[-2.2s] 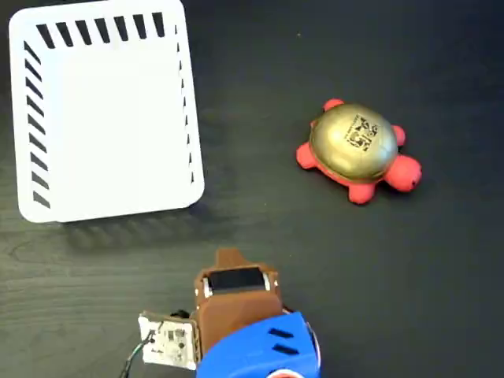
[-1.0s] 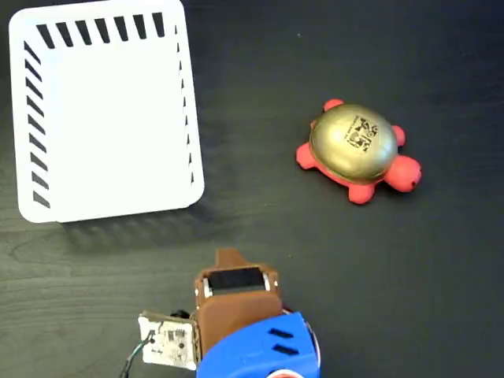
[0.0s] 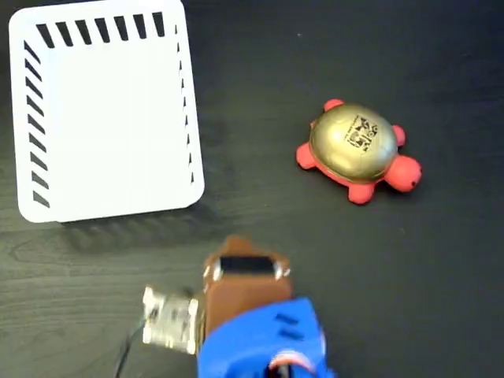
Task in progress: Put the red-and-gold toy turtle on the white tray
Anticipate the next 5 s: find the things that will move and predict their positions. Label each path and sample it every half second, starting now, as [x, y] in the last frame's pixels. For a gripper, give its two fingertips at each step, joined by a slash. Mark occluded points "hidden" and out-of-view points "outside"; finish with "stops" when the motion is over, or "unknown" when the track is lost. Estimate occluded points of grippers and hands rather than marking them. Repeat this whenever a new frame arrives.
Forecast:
red-and-gold toy turtle: [358, 151] [358, 151] [358, 151] [358, 151] [358, 151] [358, 151] [358, 151] [357, 152] [358, 154] [368, 138] [303, 97]
brown robot gripper: [238, 237]/[238, 250] [295, 196]/[292, 209] [320, 169]/[314, 189] [344, 142]/[334, 177] [370, 114]/[351, 175] [366, 102]/[345, 172] [364, 102]/[344, 174] [366, 111]/[346, 179] [366, 121]/[349, 179] [376, 103]/[358, 165] [305, 63]/[297, 128]

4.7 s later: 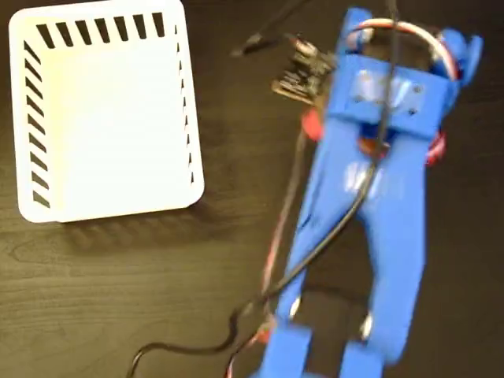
red-and-gold toy turtle: [373, 120] [265, 89] [128, 95] [104, 100] [101, 110] [105, 107] [110, 102] stops
brown robot gripper: [382, 85]/[364, 149] [265, 54]/[262, 120] [116, 62]/[131, 127] [90, 70]/[107, 130] [87, 79]/[105, 138] [86, 69]/[105, 137] [84, 55]/[105, 134] [74, 18]/[99, 100] [159, 61]/[170, 97] [218, 193]/[220, 205] [239, 244]/[241, 255]

